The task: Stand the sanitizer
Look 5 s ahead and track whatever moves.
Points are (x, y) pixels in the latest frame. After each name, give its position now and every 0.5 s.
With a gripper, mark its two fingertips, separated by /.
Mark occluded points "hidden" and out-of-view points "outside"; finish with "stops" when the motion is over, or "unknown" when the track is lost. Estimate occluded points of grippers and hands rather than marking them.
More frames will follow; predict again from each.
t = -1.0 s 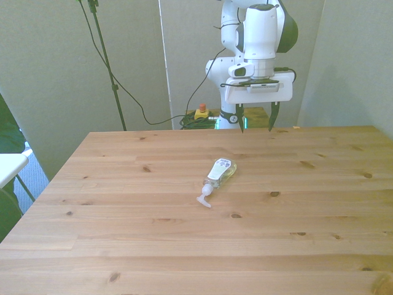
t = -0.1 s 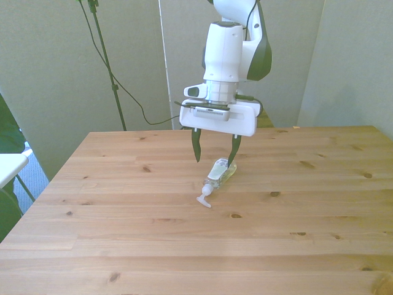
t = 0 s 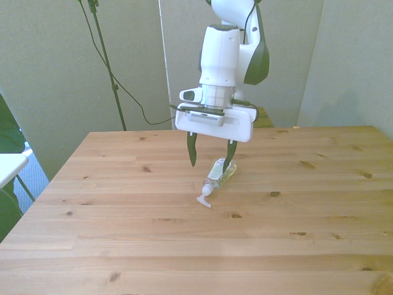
clear sanitizer pump bottle: (219, 177) (219, 177) (219, 177) (217, 177) (214, 176) (216, 176) (223, 173) (218, 188) (216, 195) (218, 197) (221, 195)
robot gripper: (193, 167)/(223, 173) (186, 187)/(216, 196) (184, 192)/(212, 201) (185, 195)/(206, 202) (189, 197)/(200, 201) (196, 192)/(203, 194) (206, 162)/(213, 163) (204, 166)/(211, 170) (206, 170)/(213, 174) (211, 173)/(217, 177) (215, 170)/(226, 175)

